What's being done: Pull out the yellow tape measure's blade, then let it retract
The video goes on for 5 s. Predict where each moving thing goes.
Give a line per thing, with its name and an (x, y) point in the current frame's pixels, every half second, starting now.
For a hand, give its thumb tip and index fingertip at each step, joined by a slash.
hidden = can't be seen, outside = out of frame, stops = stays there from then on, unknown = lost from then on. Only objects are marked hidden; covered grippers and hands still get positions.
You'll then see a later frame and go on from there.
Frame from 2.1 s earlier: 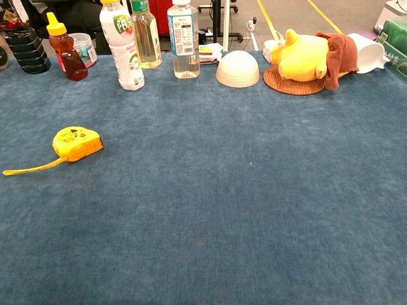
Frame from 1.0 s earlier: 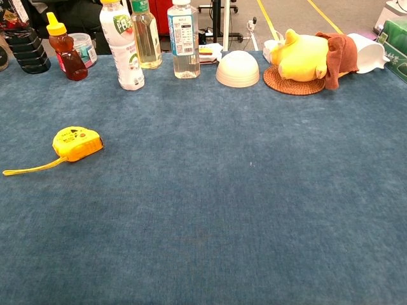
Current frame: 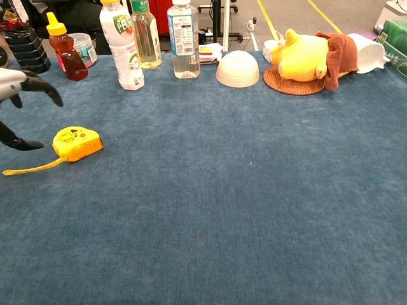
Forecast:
yellow tape measure: (77, 144) (77, 144) (75, 141) (74, 138) (73, 138) (73, 138) (78, 132) (93, 118) (132, 102) (173, 91) (194, 88)
left robot hand: (42, 146)/(61, 105) (72, 152)/(90, 104) (70, 153)/(83, 106) (63, 146)/(81, 102) (63, 151)/(87, 111) (66, 151)/(88, 118) (74, 147)/(92, 119) (89, 131)/(110, 105) (125, 115)/(150, 89) (166, 104)/(191, 77) (188, 101)/(211, 73)

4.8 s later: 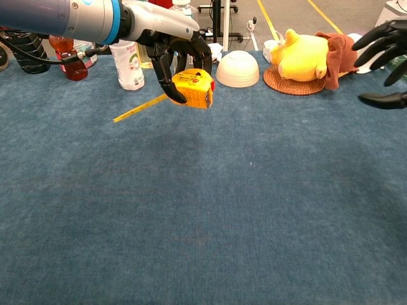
yellow tape measure: (191, 88) (198, 88) (196, 87) (200, 91) (209, 91) (211, 95) (217, 96) (217, 101) (216, 103) (212, 104) (207, 104)
left robot hand: (185, 102)/(209, 74) (193, 100)/(214, 71) (193, 100)/(210, 71) (197, 104)/(215, 75) (207, 104)/(221, 74) (210, 108)/(222, 78) (217, 109)/(226, 80) (216, 114)/(226, 84) (216, 116)/(224, 86) (212, 116)/(219, 87) (207, 116)/(215, 86)
right robot hand: (360, 97)/(354, 48) (292, 110)/(291, 53) (253, 109)/(255, 52) (238, 112)/(244, 56) (239, 109)/(249, 54) (237, 110)/(251, 51) (233, 110)/(248, 51) (231, 111)/(246, 53) (230, 110)/(247, 54) (238, 103)/(248, 58) (244, 96)/(245, 71)

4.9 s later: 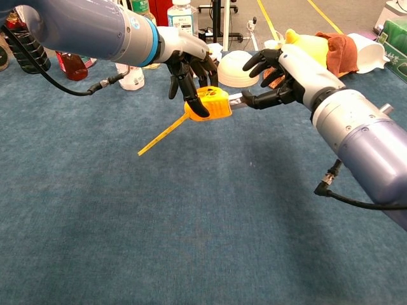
yellow tape measure: (207, 104) (206, 104) (204, 102) (191, 99) (167, 98) (140, 98) (116, 103) (102, 107) (95, 109) (107, 105) (139, 99)
left robot hand: (207, 116)/(215, 86) (206, 115)/(214, 86) (203, 113)/(211, 85) (190, 111)/(199, 83) (166, 110)/(178, 82) (138, 110)/(153, 82) (113, 115)/(130, 88) (99, 119)/(118, 93) (92, 119)/(112, 95) (105, 116)/(123, 91) (137, 110)/(153, 84)
right robot hand: (243, 97)/(244, 69) (248, 96)/(248, 82) (253, 94)/(252, 87) (263, 90)/(262, 84) (282, 84)/(280, 78) (304, 78)/(303, 71) (330, 70)/(328, 62) (339, 68)/(336, 60) (345, 67)/(342, 60) (336, 67)/(333, 58) (300, 67)/(297, 60)

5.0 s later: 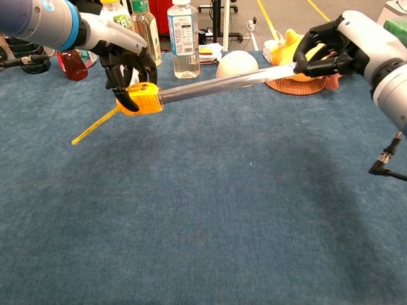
yellow tape measure: (139, 99) (165, 93) (174, 95) (176, 97) (151, 89) (107, 100) (95, 128) (100, 133) (104, 137) stops
left robot hand: (137, 110)/(153, 84) (163, 104)/(176, 76) (173, 105)/(184, 78) (174, 109)/(187, 80) (150, 101)/(163, 72) (104, 113)/(122, 85) (90, 140)/(109, 114) outside outside outside outside
right robot hand: (300, 67)/(297, 60) (265, 74)/(263, 66) (251, 81)/(254, 54) (240, 90)/(251, 43) (266, 95)/(273, 44) (306, 93)/(309, 53) (325, 90)/(328, 50) (354, 87)/(357, 53) (392, 86)/(394, 58) outside outside

